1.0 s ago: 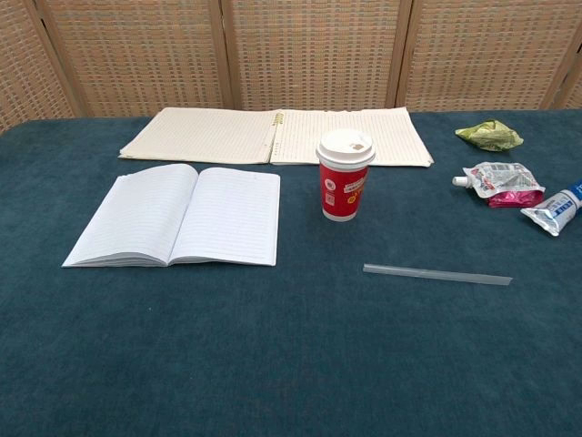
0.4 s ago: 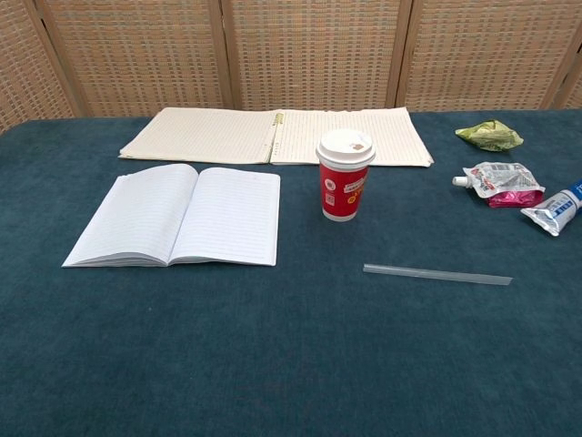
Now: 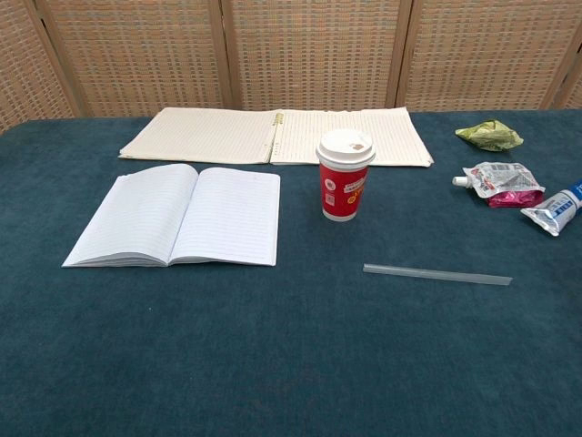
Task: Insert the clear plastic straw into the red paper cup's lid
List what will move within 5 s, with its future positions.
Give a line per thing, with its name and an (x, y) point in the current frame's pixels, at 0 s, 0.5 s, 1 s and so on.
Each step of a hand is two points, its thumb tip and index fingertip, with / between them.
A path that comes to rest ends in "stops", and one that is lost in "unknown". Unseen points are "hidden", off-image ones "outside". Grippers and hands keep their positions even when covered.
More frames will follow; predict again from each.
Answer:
clear plastic straw: (437, 274) (437, 274) (437, 274) (437, 274) (437, 274) (438, 276) (438, 280) (426, 204) (403, 46) (356, 44) (349, 24)
five-fingered robot hand: outside (485, 243)/(474, 194) (421, 261)/(418, 237) (408, 274)/(406, 251) (411, 279)/(411, 262) (410, 281)/(413, 268) (411, 282)/(415, 274) (401, 197)/(407, 188) (397, 12)/(400, 5) (359, 9)/(364, 4) (355, 2)/(360, 1)

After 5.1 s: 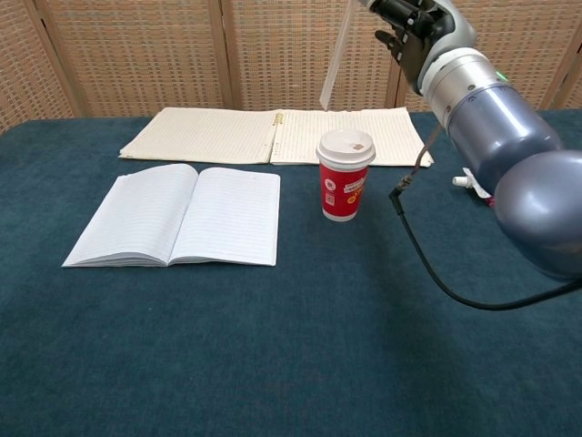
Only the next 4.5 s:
clear plastic straw: (347, 20) (369, 29) (377, 40) (383, 47) (383, 55) (378, 59) (377, 69) (376, 78) (355, 151) (354, 158)
five-fingered robot hand: (354, 0)/(359, 0) (377, 5)/(382, 5) (381, 15)/(388, 16) (387, 22)/(394, 25) (388, 29)/(394, 32) (383, 34)/(389, 36) (381, 46)/(387, 48) (378, 58)/(384, 56) (375, 62)/(390, 40) (433, 96)/(448, 19)

